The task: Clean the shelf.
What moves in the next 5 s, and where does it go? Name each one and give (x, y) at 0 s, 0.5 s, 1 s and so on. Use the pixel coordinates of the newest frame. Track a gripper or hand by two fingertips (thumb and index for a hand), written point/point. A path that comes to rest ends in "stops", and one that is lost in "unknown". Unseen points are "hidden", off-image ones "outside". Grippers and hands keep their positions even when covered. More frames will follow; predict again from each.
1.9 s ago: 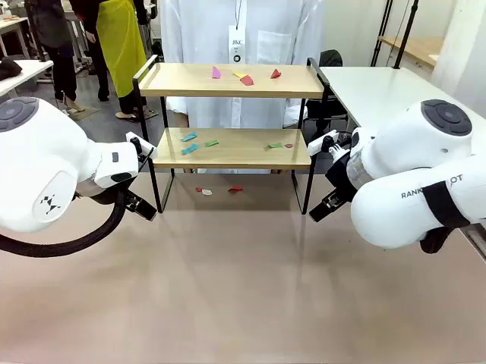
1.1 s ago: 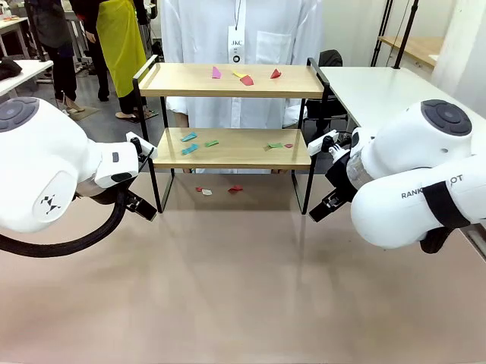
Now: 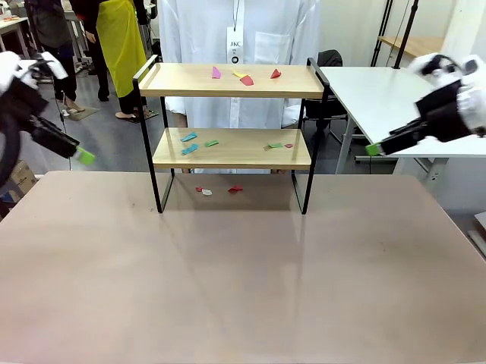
teal microfiber duster: hidden hidden hidden hidden hidden hidden hidden hidden (151, 116) (138, 111) (132, 107)
hand on the left: (193, 163)/(188, 172) (193, 163)/(188, 172) (193, 163)/(189, 172) (194, 163)/(190, 172) (194, 163)/(190, 172) (194, 163)/(190, 172) (191, 162)/(187, 172) (171, 148)/(166, 157) (134, 119)/(127, 126) (124, 110)/(115, 119) (119, 105)/(111, 113)
hand on the right: (273, 164)/(273, 173) (273, 164)/(273, 173) (274, 164)/(273, 173) (274, 164)/(273, 173) (274, 164)/(273, 173) (274, 164)/(273, 173) (274, 164)/(273, 173) (274, 164)/(273, 173) (275, 164)/(275, 173) (282, 163)/(282, 172) (291, 159)/(290, 168)
robot's left gripper: (92, 161)/(79, 146) (61, 165)/(62, 147) (61, 167)/(63, 149) (52, 163)/(57, 150) (42, 146)/(51, 135) (35, 140)/(44, 127) stops
robot's right gripper: (390, 138)/(368, 150) (420, 132)/(409, 147) (420, 133)/(410, 148) (431, 142)/(424, 154) (431, 140)/(429, 152) (443, 133)/(442, 143) stops

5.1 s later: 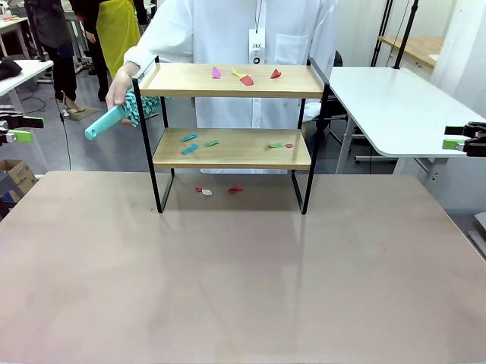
teal microfiber duster: (131, 106) (127, 91) (123, 90) (121, 90) (120, 91) (119, 91) (118, 92) (118, 91) (115, 90) (108, 90) (108, 92)
hand on the left: (118, 104)/(110, 112) (112, 95)/(106, 105) (109, 96)/(102, 105) (107, 97)/(99, 106) (106, 99)/(99, 107) (106, 99)/(97, 107) (105, 99)/(96, 107) (105, 99)/(96, 106) (102, 97)/(93, 104) (113, 113)/(105, 119) (163, 152)/(156, 157)
hand on the right: (292, 158)/(292, 168) (289, 162)/(289, 171) (276, 164)/(276, 173) stops
robot's left gripper: (32, 138)/(44, 124) (36, 130)/(44, 119) (59, 75)/(44, 76) (92, 87)/(64, 81) (92, 93)/(63, 86) (106, 111)/(75, 105) (104, 122)/(81, 117) (100, 121)/(92, 119) (96, 120)/(91, 119) (85, 121)/(80, 120) (83, 122)/(79, 121)

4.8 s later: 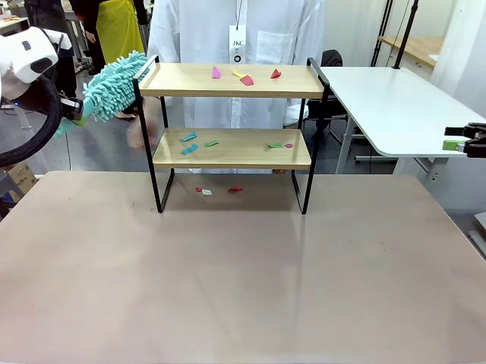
teal microfiber duster: (107, 91) (109, 93) (96, 104) (47, 147) (40, 208) (47, 226) (45, 224) (45, 224) (45, 224) (45, 224) (53, 221)
hand on the left: (141, 145)/(133, 147) (195, 162)/(191, 171) (194, 163)/(191, 172) (194, 163)/(189, 171) (194, 163)/(190, 171) (194, 163)/(191, 171) (196, 162)/(192, 171) (247, 126)/(237, 135) (267, 115)/(253, 124) (266, 121)/(251, 130) (265, 125)/(250, 134)
hand on the right: (275, 164)/(275, 173) (274, 164)/(273, 173) (274, 164)/(273, 173) (274, 164)/(273, 173) (274, 164)/(273, 173) (274, 164)/(273, 173) (275, 164)/(274, 173) (275, 164)/(275, 173) (279, 163)/(279, 173) (283, 163)/(283, 172) (286, 162)/(286, 172)
robot's left gripper: (82, 121)/(77, 120) (84, 123)/(79, 122) (58, 128)/(53, 126) outside outside outside outside stops

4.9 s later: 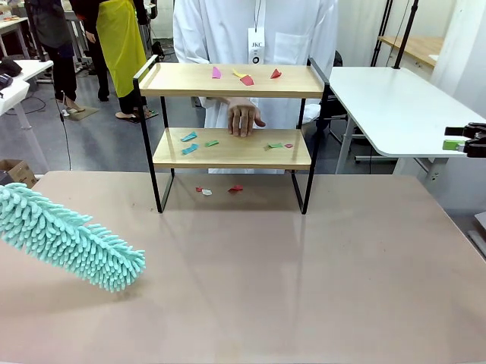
teal microfiber duster: (45, 224) (88, 207) (140, 179) (183, 152) (200, 147) (229, 134) (253, 132) (270, 135) (277, 141) (273, 142) (261, 141)
hand on the left: (265, 125)/(250, 134) (264, 125)/(249, 135) (261, 116)/(250, 126) (232, 123)/(226, 133) (195, 155)/(191, 166) (198, 163)/(194, 172) (199, 163)/(195, 172) (199, 163)/(195, 172) outside outside outside
hand on the right: (287, 162)/(287, 171) (284, 163)/(284, 172) (280, 164)/(279, 173) (276, 164)/(275, 173) stops
robot's left gripper: outside outside (72, 170)/(71, 166) (136, 163)/(134, 161) (139, 162)/(137, 160) (184, 152)/(180, 151) (226, 160)/(221, 159) (253, 160)/(248, 160) (259, 167)/(254, 167) (260, 171)/(255, 170) (247, 169)/(242, 169)

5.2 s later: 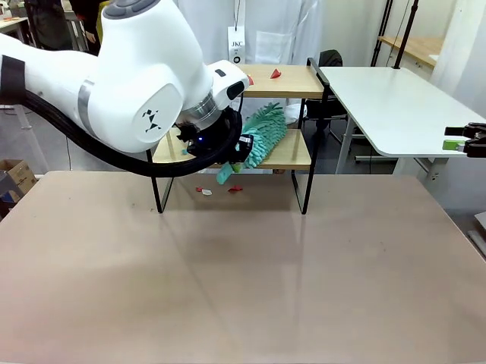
teal microfiber duster: (256, 140) (228, 140) (179, 138) (163, 131) (166, 127) (176, 125) (202, 131) (220, 167) (167, 223) (88, 280) (68, 290)
blue paper scrap: (190, 149) hidden hidden hidden (154, 153) (154, 153) hidden (154, 153) stops
robot's left gripper: (239, 168)/(233, 168) (214, 170)/(208, 170) (165, 169)/(159, 168) (144, 164)/(138, 162) (156, 157)/(151, 155) (159, 158)/(153, 155) (182, 155)/(176, 154) (169, 190)/(165, 188) (79, 226)/(80, 223) outside outside

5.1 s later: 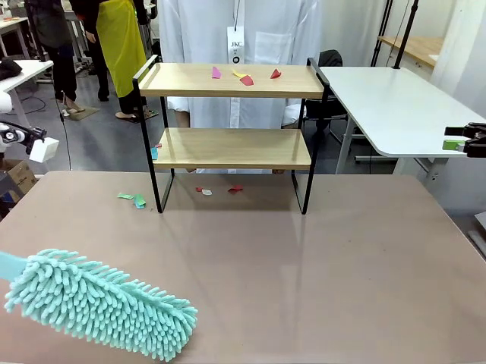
teal microfiber duster: (67, 290) (67, 290) (67, 290) (67, 290) (86, 283) (147, 258) (234, 219) (243, 218) (254, 207) (267, 204) (274, 199)
hand on the left: (197, 163)/(193, 171) (197, 162)/(192, 170) (202, 157)/(197, 166) (210, 155)/(205, 165) (206, 155)/(202, 164) (202, 155)/(197, 164) (197, 156)/(192, 165) (194, 158)/(190, 167) outside outside outside
hand on the right: (274, 164)/(273, 173) (254, 157)/(254, 167) (236, 171)/(240, 181) (236, 171)/(240, 181) (236, 171)/(240, 181) (236, 172)/(240, 182) (236, 172)/(240, 183) (265, 154)/(264, 165) (274, 163)/(273, 172) outside outside
robot's left gripper: outside outside outside outside outside (79, 260)/(79, 258) (183, 242)/(179, 242) (197, 243)/(193, 243) (229, 235)/(224, 236) (258, 229)/(253, 231) (281, 218)/(277, 220)

